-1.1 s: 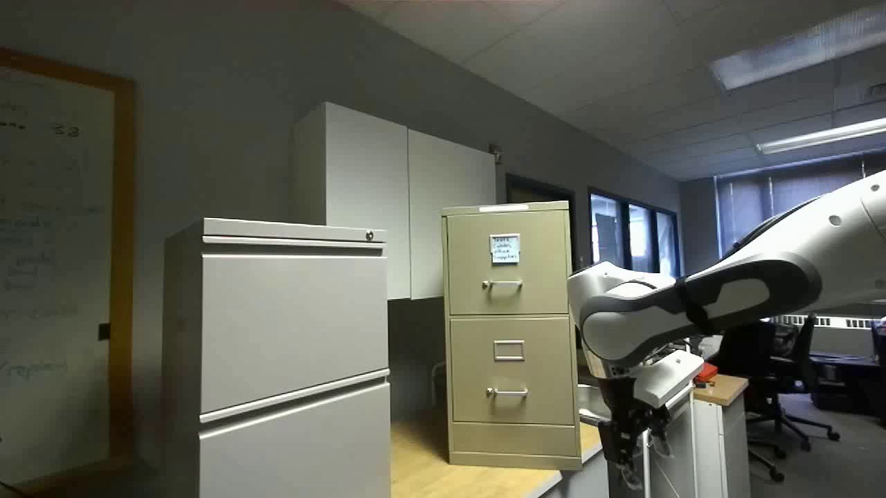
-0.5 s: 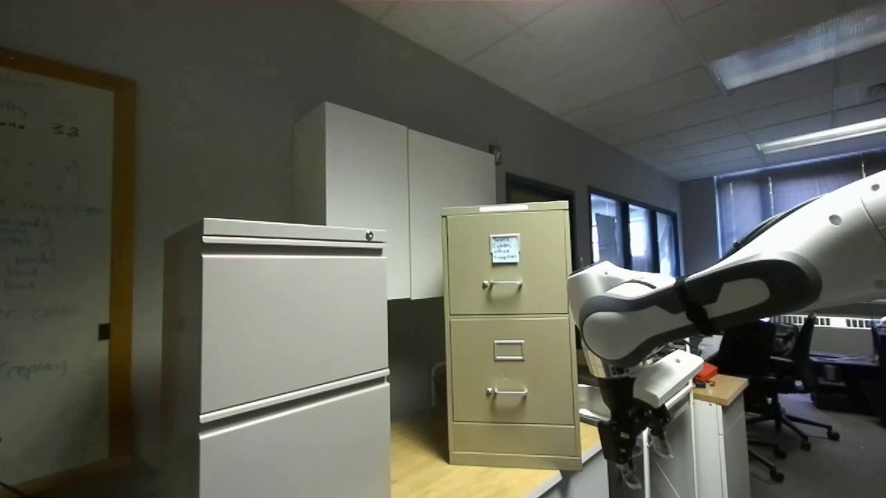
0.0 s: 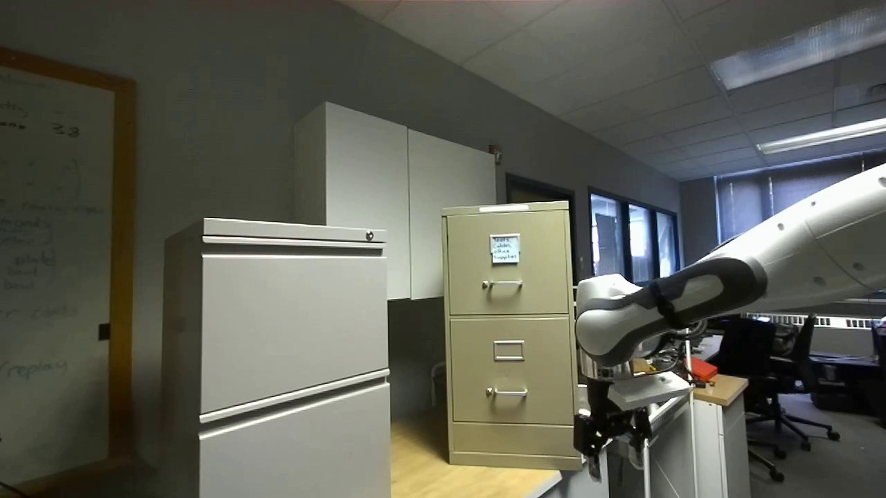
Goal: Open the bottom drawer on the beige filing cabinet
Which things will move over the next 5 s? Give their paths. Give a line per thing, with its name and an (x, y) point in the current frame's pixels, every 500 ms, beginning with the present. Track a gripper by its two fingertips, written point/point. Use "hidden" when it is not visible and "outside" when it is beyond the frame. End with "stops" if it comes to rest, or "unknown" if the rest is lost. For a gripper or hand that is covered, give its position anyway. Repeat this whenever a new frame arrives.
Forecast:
beige filing cabinet drawer: (512, 371) (512, 371) (512, 371) (512, 371) (512, 371) (512, 371) (512, 371) (512, 372) (512, 376) (512, 384) (512, 395)
gripper: (638, 463)/(600, 475) (587, 442)/(548, 433) (549, 423)/(517, 404) (549, 412)/(522, 392) (544, 401)/(519, 380) (539, 418)/(513, 400) (530, 409)/(515, 400) (523, 405)/(515, 401) (524, 411)/(516, 407) (525, 421)/(517, 417) (527, 437)/(518, 432)

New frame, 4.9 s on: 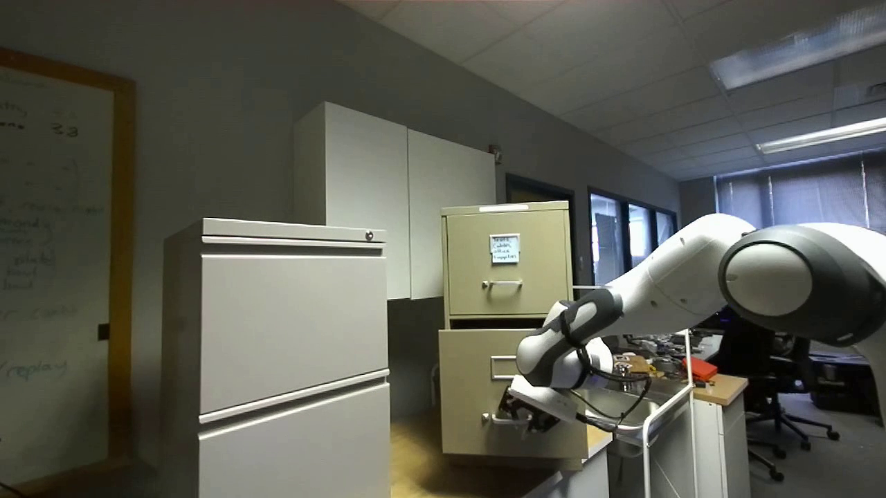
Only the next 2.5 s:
beige filing cabinet drawer: (512, 393) (514, 407) (514, 411) stops
gripper: (527, 434)/(517, 429) (529, 454)/(519, 448) (532, 465)/(521, 459) (553, 464)/(527, 453) (597, 408)/(550, 400) (624, 406)/(574, 406)

